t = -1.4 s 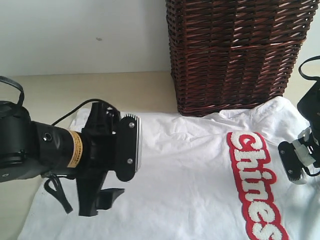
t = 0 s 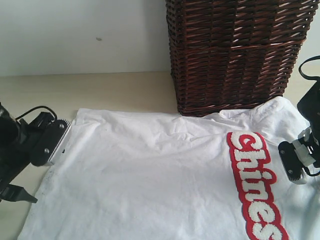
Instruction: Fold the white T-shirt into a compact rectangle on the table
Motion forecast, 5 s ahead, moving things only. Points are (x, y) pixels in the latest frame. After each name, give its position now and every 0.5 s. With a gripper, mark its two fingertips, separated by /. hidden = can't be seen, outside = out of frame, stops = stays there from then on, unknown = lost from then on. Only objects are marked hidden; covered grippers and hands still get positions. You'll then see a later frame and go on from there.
white T-shirt with red lettering: (181, 177) (181, 177) (181, 177) (181, 177) (181, 177) (181, 177) (181, 177) (181, 178) (180, 179) (179, 179) (174, 178)
robot's left gripper: (59, 155)/(29, 205) (62, 162)/(37, 209) (55, 162)/(31, 208) (53, 171)/(28, 218) (53, 171)/(28, 218) (53, 171)/(28, 218) (53, 171)/(29, 218) (51, 175)/(31, 216) (42, 201)/(40, 204) (43, 196)/(42, 199) (13, 162)/(14, 165)

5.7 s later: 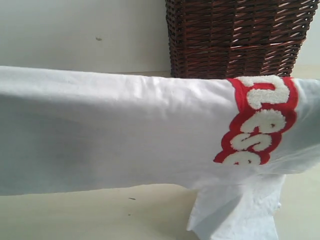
white T-shirt with red lettering: (165, 139) (166, 109) (166, 117) (166, 141) (177, 171) (184, 166) (179, 165) stops
robot's left gripper: outside outside outside outside outside outside outside (18, 159)/(18, 159) (41, 172)/(41, 172) (37, 200)/(37, 201) (39, 179)/(41, 183)
robot's right gripper: outside outside outside outside outside (281, 105)/(285, 98) (268, 89)/(280, 74) (279, 131)/(279, 131) (250, 197)/(250, 197) (261, 201)/(261, 201) (251, 176)/(256, 172)

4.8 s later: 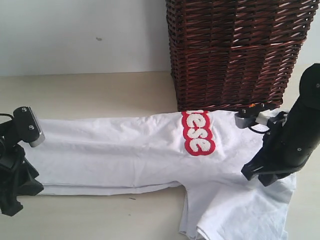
white T-shirt with red lettering: (178, 164) (178, 164) (177, 164) (169, 161) (152, 153) stops
robot's left gripper: (34, 180)/(40, 197) (43, 168)/(50, 179) (44, 164)/(52, 176) (45, 161)/(53, 172) (40, 149)/(49, 160) (38, 148)/(47, 159) (39, 149)/(47, 160) (38, 147)/(47, 158) (38, 147)/(47, 158) (37, 146)/(46, 157) (35, 144)/(45, 155)
robot's right gripper: (262, 182)/(262, 182) outside/(257, 226) outside/(246, 231) (253, 206)/(254, 202) (220, 133)/(221, 127) (233, 126)/(235, 121) (211, 167)/(211, 167) (215, 136)/(215, 136) (204, 116)/(204, 116) (209, 119)/(209, 119) (192, 125)/(193, 125)

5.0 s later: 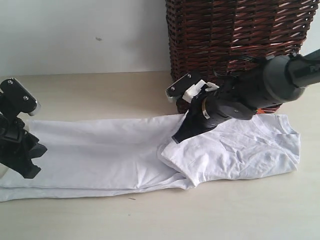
robot's left gripper: (35, 144)/(45, 155) (35, 139)/(43, 149) (4, 58)/(4, 58) outside outside outside outside outside outside outside outside
robot's right gripper: (192, 125)/(193, 125) (213, 98)/(218, 95) (248, 78)/(253, 76) (249, 72)/(254, 71) stops

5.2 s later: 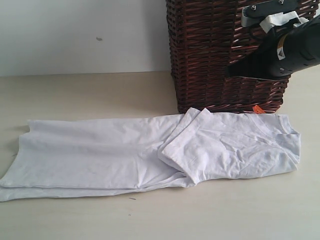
white T-shirt with red lettering: (152, 151) (152, 151) (152, 151) (152, 151) (152, 151) (147, 156) (205, 169) (223, 165) (202, 166) (168, 174) (156, 180)
robot's right gripper: (249, 72)/(254, 71) (248, 73)/(253, 72) (285, 112)/(314, 112) (277, 137)/(301, 141) (267, 135)/(289, 140) (252, 153)/(255, 155) outside outside (189, 111)/(194, 111) (95, 171)/(116, 165) (116, 184)/(142, 162)

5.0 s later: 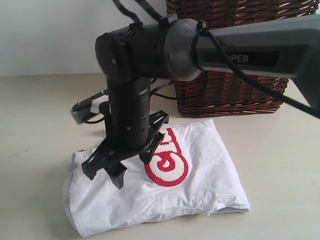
white T-shirt with red lettering: (156, 180) (156, 180) (148, 168) (153, 176) (150, 189) (149, 190) (148, 191) (148, 191) (146, 189) (151, 181) (155, 179)
robot's right gripper: (116, 184)/(142, 162) outside/(132, 198) (145, 191)/(145, 184) (134, 184)/(135, 177) (122, 236)/(125, 218) (124, 238)/(131, 196) (100, 173)/(111, 139) (115, 171)/(122, 145) (126, 145)/(127, 142) (147, 115)/(147, 113) (151, 126)/(161, 99)

